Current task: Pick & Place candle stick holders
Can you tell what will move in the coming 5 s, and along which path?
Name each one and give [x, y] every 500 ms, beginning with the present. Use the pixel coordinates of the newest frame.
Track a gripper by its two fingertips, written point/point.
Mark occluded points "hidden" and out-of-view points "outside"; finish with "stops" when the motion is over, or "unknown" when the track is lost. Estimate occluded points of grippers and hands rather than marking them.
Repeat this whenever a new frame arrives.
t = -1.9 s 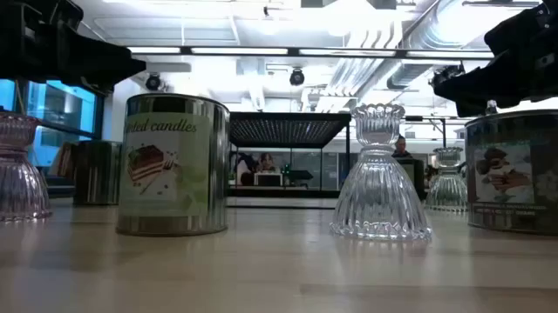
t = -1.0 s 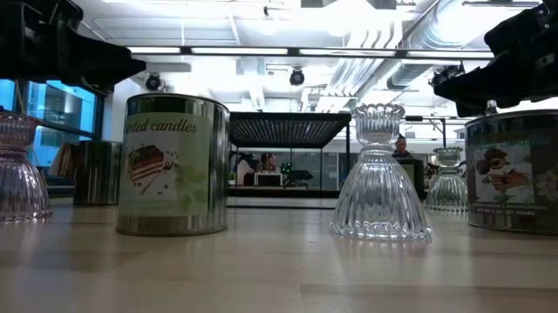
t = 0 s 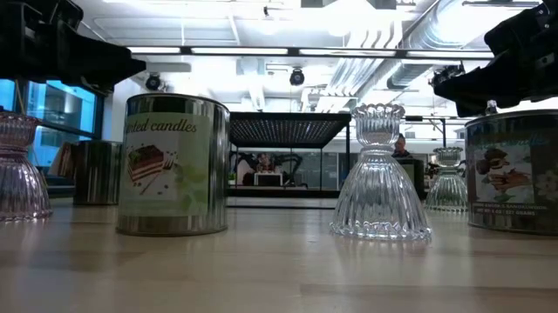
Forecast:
robot's right gripper: [442, 86]/[436, 89] [442, 86]/[436, 89] [442, 86]/[436, 89] [442, 86]/[436, 89] [428, 92]/[426, 96] [428, 65]/[428, 69] [422, 62]/[425, 64] [418, 90]/[423, 91] [423, 125]/[431, 124] [413, 137]/[424, 139] [389, 132]/[394, 134]

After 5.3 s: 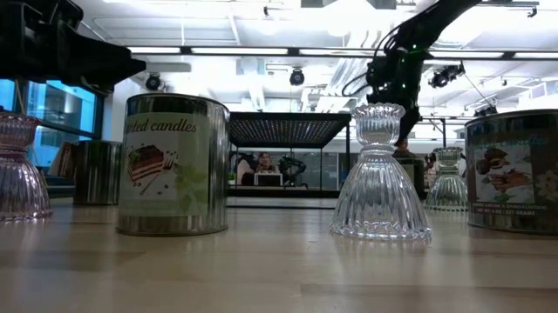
candle tin with pale label and tag: [403, 181] [403, 181] [403, 181] [403, 181] [403, 181] [400, 181] [400, 181] [400, 181] [402, 181] [396, 159] [375, 127]
robot's right gripper: [395, 148]/[397, 150] [399, 151]/[402, 152] [404, 160]/[408, 161] [401, 160]/[405, 161] [404, 167]/[407, 168] [401, 167]/[403, 167] [402, 167]/[403, 167] [405, 167]/[405, 167] [407, 167]/[407, 167] [398, 145]/[398, 145] [379, 105]/[379, 105]

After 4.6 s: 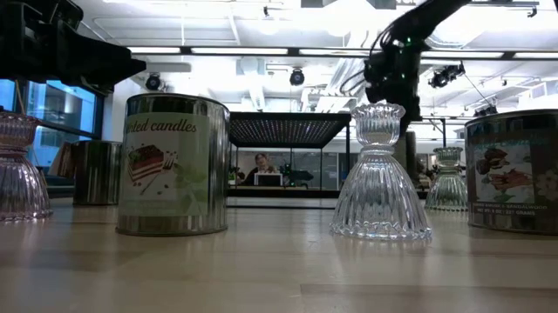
candle tin with pale label and tag: [394, 154] [370, 120] [349, 106] [330, 103] [315, 101] [308, 106] [306, 110] [306, 111] [306, 113] stops
robot's right gripper: [398, 137]/[398, 137] [373, 100]/[373, 100] [344, 96]/[344, 96] [332, 92]/[332, 92] [317, 88]/[317, 88] [309, 91]/[309, 91] [307, 97]/[307, 97] [308, 98]/[308, 98] [305, 104]/[305, 104] [300, 108]/[300, 108] [302, 109]/[302, 109]

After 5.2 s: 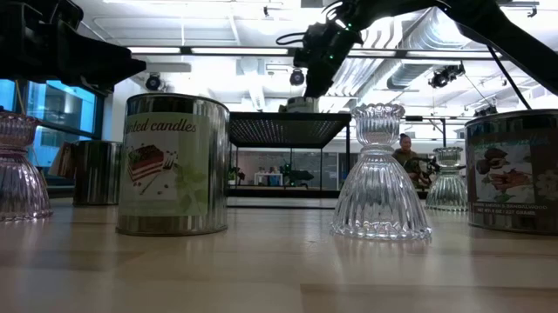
robot's right gripper: [302, 109]/[302, 109] [304, 111]/[304, 111] [306, 112]/[306, 112] [307, 112]/[307, 112] [307, 112]/[307, 112] [308, 106]/[308, 107] [316, 78]/[317, 78] [336, 57]/[338, 59] [352, 50]/[352, 55] [374, 65]/[374, 69] [397, 74]/[397, 76]

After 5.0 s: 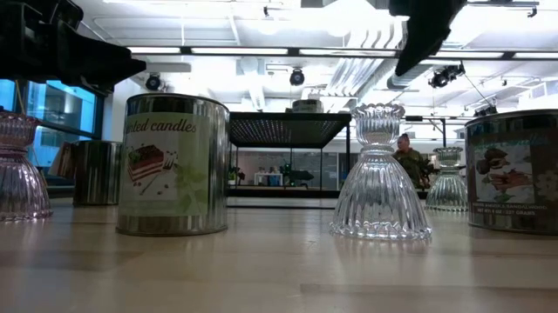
silver candle tin with brown tag: [102, 173] [102, 173] [102, 173] [102, 173] [102, 173] [102, 173] [102, 173] [101, 173] [98, 172] [94, 172] [90, 172]
robot's left gripper: [145, 70]/[130, 61] [145, 70]/[131, 61] [145, 70]/[131, 61] [145, 71]/[131, 60] [145, 68]/[144, 56] [126, 90]/[133, 81] [78, 117]/[98, 113] [72, 138]/[95, 136] [78, 150]/[100, 148] [77, 149]/[90, 148] [74, 149]/[76, 149]
robot's right gripper: [397, 74]/[397, 76] [405, 81]/[405, 84] [386, 77]/[386, 78] [383, 73]/[383, 74] stops

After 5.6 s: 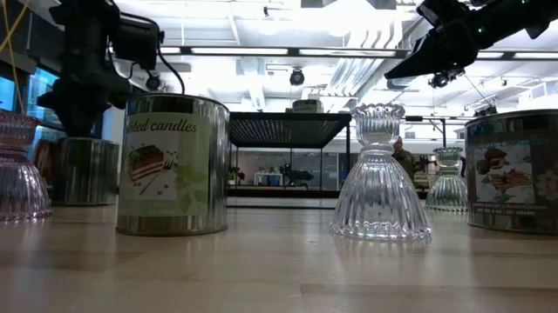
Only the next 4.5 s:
silver candle tin with brown tag: [85, 171] [118, 145] [150, 109] [181, 74] [206, 81] [230, 88] [246, 91] [248, 95] [252, 98] [262, 99]
robot's left gripper: [80, 145]/[80, 145] [106, 125]/[106, 125] [130, 91]/[130, 91] [176, 63]/[176, 63] [216, 54]/[216, 54] [237, 74]/[237, 74] [252, 72]/[252, 72] [257, 79]/[257, 79] [264, 91]/[264, 91] [276, 89]/[274, 90]

